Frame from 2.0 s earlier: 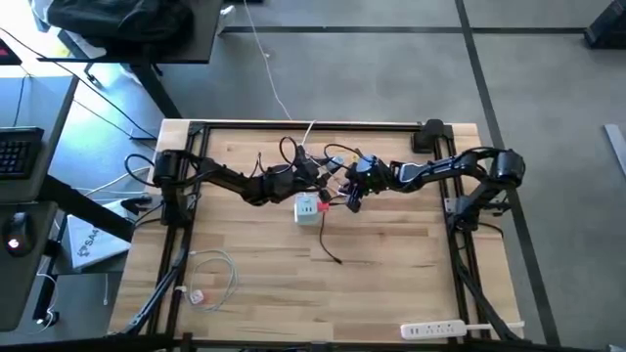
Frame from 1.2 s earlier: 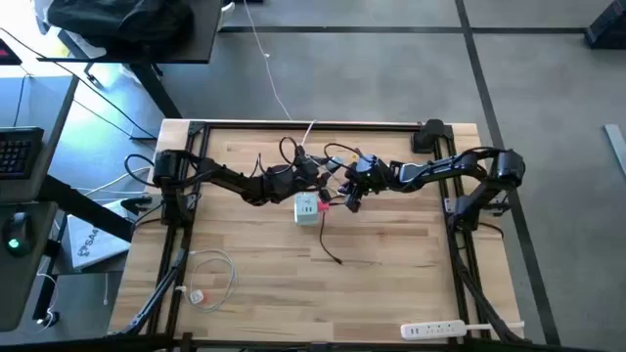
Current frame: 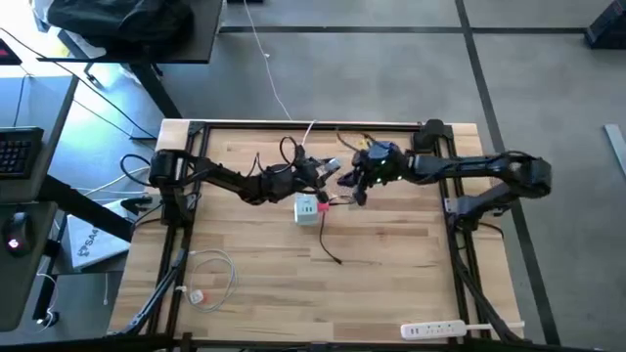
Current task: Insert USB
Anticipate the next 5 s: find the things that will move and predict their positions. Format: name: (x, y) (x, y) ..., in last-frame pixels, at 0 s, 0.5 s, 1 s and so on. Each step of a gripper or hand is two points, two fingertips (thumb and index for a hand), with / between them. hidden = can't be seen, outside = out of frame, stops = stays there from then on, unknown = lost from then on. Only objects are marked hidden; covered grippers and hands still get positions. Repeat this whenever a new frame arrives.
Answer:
white USB charger: (332, 166) (337, 178) (321, 187) (305, 196) (303, 187) (304, 173) (305, 161) (303, 156) (300, 151) (302, 154) (306, 153)
white USB cable: (335, 181) (335, 159) (339, 160) (343, 161) (346, 163) (349, 166) (351, 168) (343, 169) (335, 169) stops
left gripper: (333, 159)/(336, 170) (341, 172)/(342, 183) (326, 181)/(324, 192) (311, 189)/(306, 201) (308, 180)/(304, 192) (307, 166)/(307, 178) (306, 154)/(309, 166) (303, 149)/(306, 161) (300, 144)/(304, 155) (303, 147)/(306, 157) (307, 146)/(310, 157)
right gripper: (336, 181)/(338, 184) (351, 145)/(352, 148) (353, 141)/(354, 144) (356, 137)/(357, 140) (353, 137)/(354, 140) (349, 138)/(350, 141) (343, 139)/(344, 142) (329, 141)/(329, 144) (315, 144)/(313, 147) stops

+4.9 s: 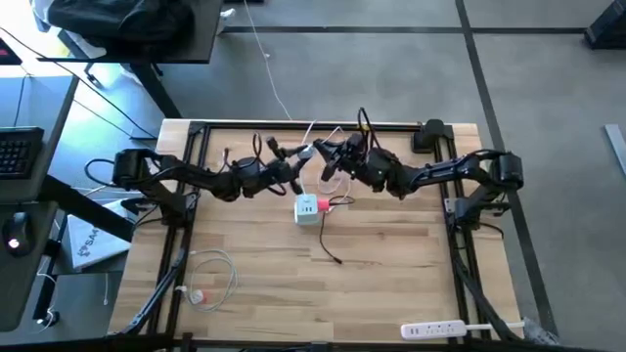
right gripper: (315, 141)/(313, 144) (315, 143)/(313, 146) (315, 142)/(313, 145) (314, 143)/(312, 146) (315, 144)/(313, 147) (315, 146)/(313, 149) (314, 147)/(312, 150) (316, 148)/(314, 151) (319, 147)/(315, 151) (321, 143)/(315, 155) (320, 148)/(313, 160)

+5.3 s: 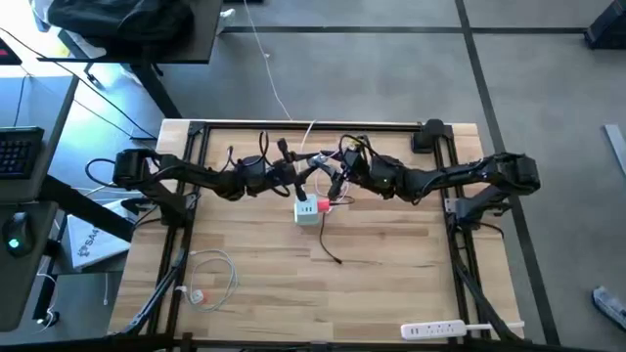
white USB charger: (316, 160) (315, 161) (315, 161) (316, 163) (316, 163) (317, 163) (316, 161) (315, 158) (314, 156) (323, 171) (332, 187)
right gripper: (321, 151)/(313, 161) (323, 149)/(317, 158) (324, 154)/(317, 162) (325, 155)/(317, 163) (325, 155)/(317, 163) (323, 152)/(317, 162) (322, 152)/(318, 161) (324, 151)/(319, 161) (327, 150)/(319, 161) (329, 161)/(320, 167) (334, 168)/(324, 179)

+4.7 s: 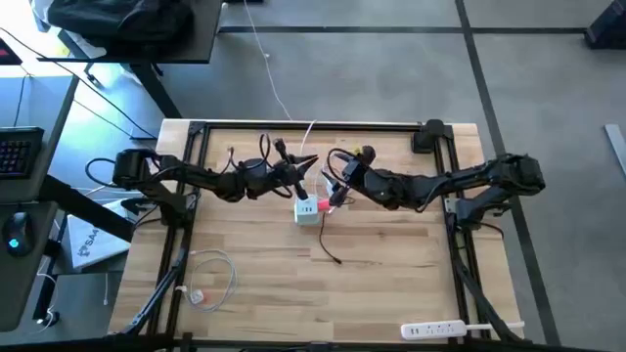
white USB charger: (329, 181) (334, 191) (335, 189) (337, 187) (337, 186) (332, 185) (333, 184) (337, 185) (358, 181) (365, 182) (360, 188)
left gripper: (317, 154)/(318, 158) (316, 153)/(321, 163) (311, 149)/(320, 162) (312, 152)/(320, 167) (314, 154)/(321, 170) (317, 156)/(321, 172) (316, 154)/(322, 169) (304, 141)/(313, 155) (308, 142)/(317, 156) (320, 160)/(322, 176) (340, 185)/(337, 200)
right gripper: (331, 168)/(321, 171) (335, 168)/(326, 184) (335, 181)/(326, 185) (336, 180)/(327, 185) (335, 180)/(327, 186) (332, 180)/(324, 187) (333, 179)/(325, 188) (338, 180)/(330, 189) (360, 175)/(352, 183) (365, 174)/(360, 187) (357, 181)/(353, 195)

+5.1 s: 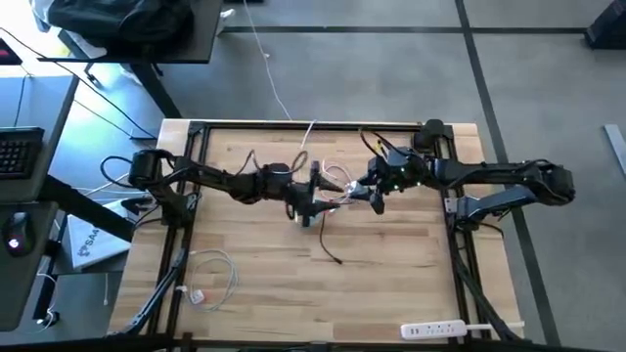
white USB charger: (358, 190) (361, 193) (364, 196) (364, 194) (359, 186) (355, 173) (351, 168) (350, 170) (350, 173) (348, 179) (348, 182)
white USB cable: (335, 182) (335, 182) (335, 182) (335, 182) (331, 182) (326, 182) (323, 183) (323, 184) stops
left gripper: (344, 191)/(340, 205) (357, 189)/(356, 202) (367, 192)/(370, 203) (368, 192)/(369, 202) (363, 181)/(362, 193) (360, 167)/(359, 179) (357, 163)/(357, 173) (356, 165)/(356, 176) (356, 169)/(355, 179) (353, 174)/(352, 184) (353, 178)/(351, 188)
right gripper: (355, 183)/(351, 197) (358, 186)/(353, 199) (361, 189)/(356, 200) (362, 184)/(358, 197) (374, 166)/(370, 183) (390, 144)/(391, 159) (403, 125)/(407, 138) (406, 119)/(411, 129) (401, 115)/(408, 121) (402, 120)/(411, 126) (402, 125)/(411, 133)
human hand: outside outside outside outside outside outside outside (495, 349)/(504, 338) (486, 345)/(490, 325) (480, 346)/(484, 319) (477, 345)/(480, 317)

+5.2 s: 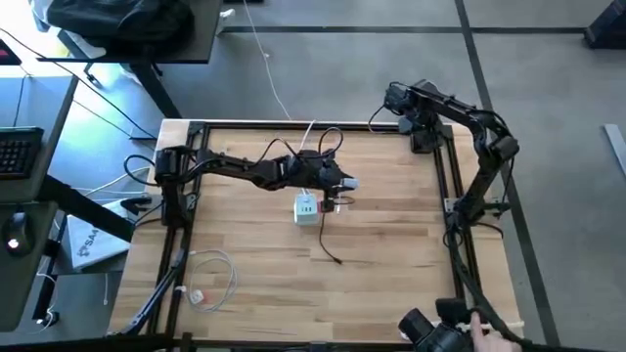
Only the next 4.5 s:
right gripper: (400, 125)/(409, 133) (398, 124)/(407, 132) (398, 128)/(407, 135) (389, 140)/(400, 148) (373, 161)/(382, 172) (361, 174)/(366, 186) (353, 176)/(356, 188) (348, 175)/(349, 188) stops

